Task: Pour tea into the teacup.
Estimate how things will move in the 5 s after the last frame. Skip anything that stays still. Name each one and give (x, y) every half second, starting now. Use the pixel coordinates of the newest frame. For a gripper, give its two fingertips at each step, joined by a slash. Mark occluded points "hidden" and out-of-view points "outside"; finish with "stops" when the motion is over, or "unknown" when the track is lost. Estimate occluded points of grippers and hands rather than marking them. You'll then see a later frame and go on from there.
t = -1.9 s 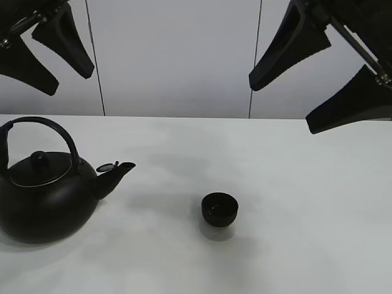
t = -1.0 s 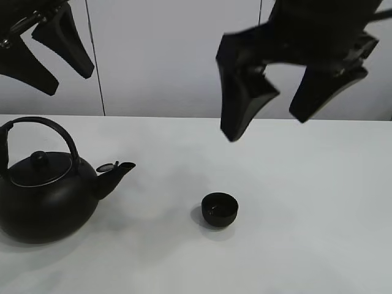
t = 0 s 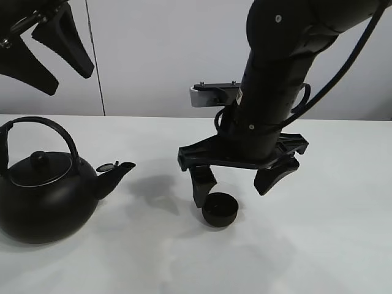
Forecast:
small black teacup: (220, 209) (219, 209) (206, 202) (192, 195) (179, 187) (174, 198) (170, 208) stops
right gripper: (200, 205)/(260, 192) (193, 213)/(252, 200) (182, 207)/(234, 195) (172, 201)/(217, 190) (161, 195)/(199, 185) (154, 203)/(198, 190) (147, 211)/(197, 196) (172, 175)/(222, 165) (287, 87)/(338, 75) outside outside

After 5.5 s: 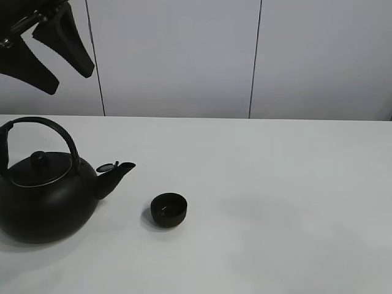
left gripper: (89, 75)/(55, 92) (89, 75)/(55, 92) (89, 75)/(55, 92) (91, 65)/(57, 81) outside outside outside outside (16, 143)/(1, 168) (23, 147)/(4, 173) (13, 147)/(1, 172)

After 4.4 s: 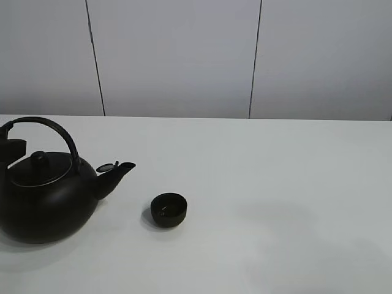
black teapot: (50, 190) (45, 192) (47, 184) (59, 160) (62, 159) (64, 158) (67, 159) (73, 168) (74, 164) (71, 162) (69, 163)
left gripper: (25, 148)/(4, 173) (16, 147)/(2, 172) (13, 135)/(4, 160) (23, 105)/(14, 130) (30, 102)/(22, 131) (37, 100)/(30, 131) (44, 101)/(38, 134) (52, 111)/(49, 147) (56, 109)/(57, 150) stops

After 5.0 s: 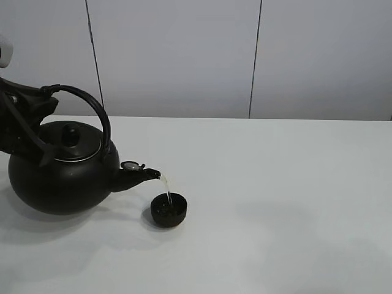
black teapot: (69, 163) (77, 164) (85, 164) (61, 179) (56, 183) (62, 194) (63, 201) stops
left gripper: (56, 106)/(57, 153) (56, 109)/(58, 145) (55, 112)/(59, 137) (29, 128)/(30, 153) (26, 132)/(21, 161) (35, 142)/(27, 173) (40, 145)/(31, 175) (24, 155)/(30, 172) (7, 167)/(29, 172) outside outside

